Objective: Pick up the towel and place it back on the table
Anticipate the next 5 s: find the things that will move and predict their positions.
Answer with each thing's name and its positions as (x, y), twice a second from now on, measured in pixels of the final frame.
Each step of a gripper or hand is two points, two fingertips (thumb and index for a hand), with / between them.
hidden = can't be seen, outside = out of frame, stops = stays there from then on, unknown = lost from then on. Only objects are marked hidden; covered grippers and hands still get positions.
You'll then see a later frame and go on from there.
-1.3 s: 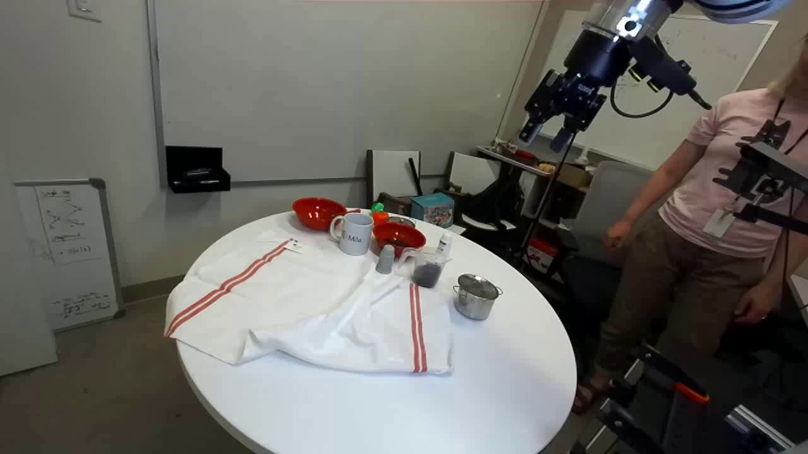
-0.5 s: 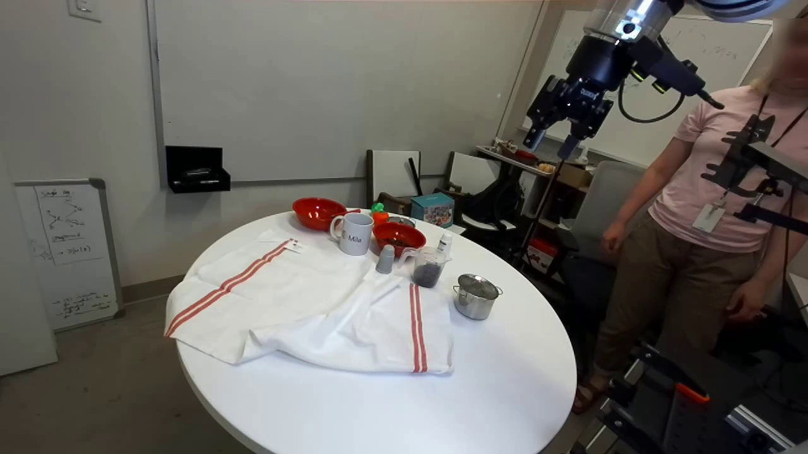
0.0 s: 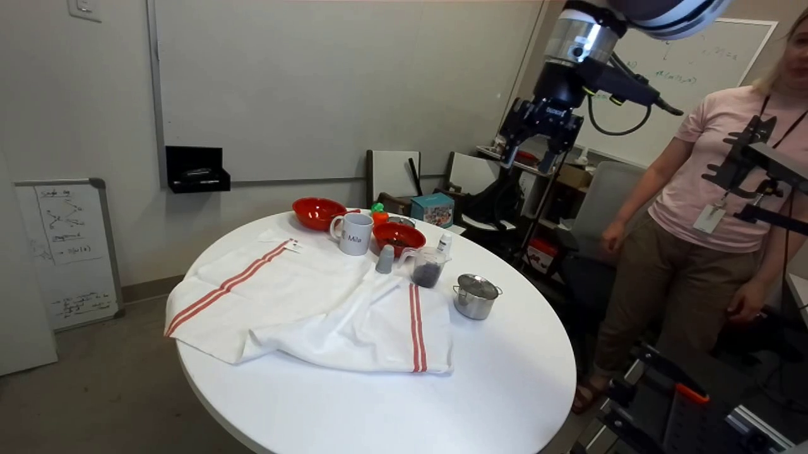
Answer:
gripper: (541, 171)/(505, 166) (471, 195)/(436, 196) (415, 212)/(375, 215) (403, 220)/(361, 224) (398, 226)/(355, 224) (397, 253)/(355, 250) (390, 285)/(349, 284) (378, 291)/(349, 289) (364, 297)/(359, 296) (358, 276)/(358, 276) (366, 232)/(366, 232)

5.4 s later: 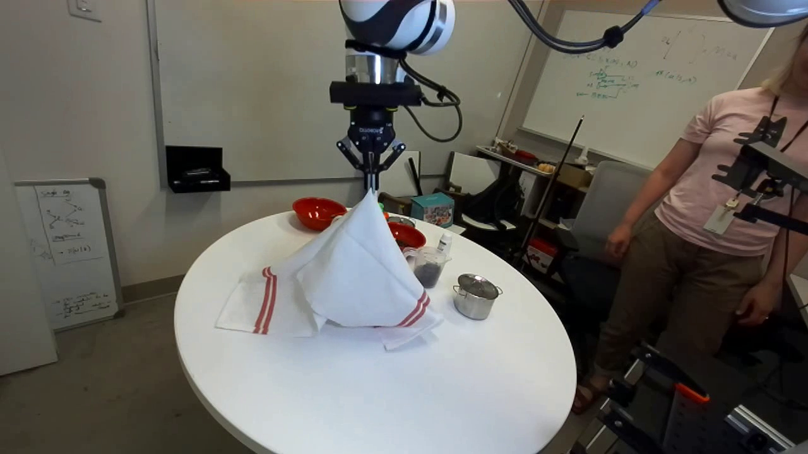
white towel with red stripes: (340, 281) (347, 253) (345, 217) (339, 199) (340, 199) (340, 207) (334, 233) (326, 258) (326, 266) (323, 270) (320, 277)
human hand on the left: (619, 252)/(610, 256) (621, 254)/(612, 258) (623, 255)/(614, 259) (624, 255)/(616, 260) (628, 253)/(619, 256) (676, 196)/(678, 194) (714, 171)/(722, 166) (725, 177)/(735, 174) (730, 180)/(739, 177) stops
gripper: (373, 194)/(372, 194) (380, 144)/(379, 143) (375, 102)/(374, 102) (365, 81)/(365, 81) (366, 82)/(365, 82) (364, 94)/(363, 94) (360, 134)/(359, 134) (359, 183)/(358, 183) (360, 203)/(360, 203) (360, 215)/(360, 215) (351, 246)/(351, 246)

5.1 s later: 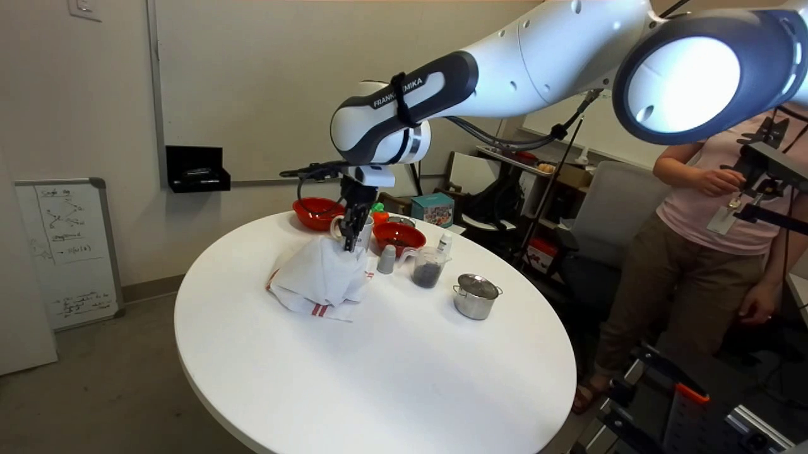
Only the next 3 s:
white towel with red stripes: (319, 279) (314, 285) (308, 290) (300, 293) (292, 297) stops
gripper: (350, 251)/(350, 251) (350, 272)/(350, 271) (318, 296)/(331, 290) (306, 294)/(330, 278) (310, 271)/(330, 252) (311, 249)/(329, 231) (309, 249)/(326, 230)

